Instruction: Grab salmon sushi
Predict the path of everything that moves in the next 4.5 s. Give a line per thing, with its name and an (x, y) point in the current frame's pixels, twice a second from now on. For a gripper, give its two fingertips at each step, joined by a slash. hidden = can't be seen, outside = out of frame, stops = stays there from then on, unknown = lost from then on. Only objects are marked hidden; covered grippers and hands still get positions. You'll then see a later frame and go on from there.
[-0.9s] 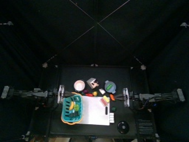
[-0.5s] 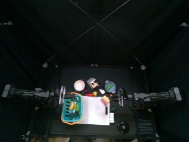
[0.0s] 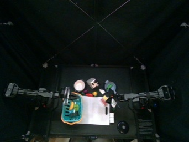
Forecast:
robot's right gripper: (106, 101)/(106, 101) (103, 103)/(105, 99) (101, 106)/(104, 101) (100, 106)/(103, 101) (101, 105)/(104, 100) (100, 105)/(103, 100) stops

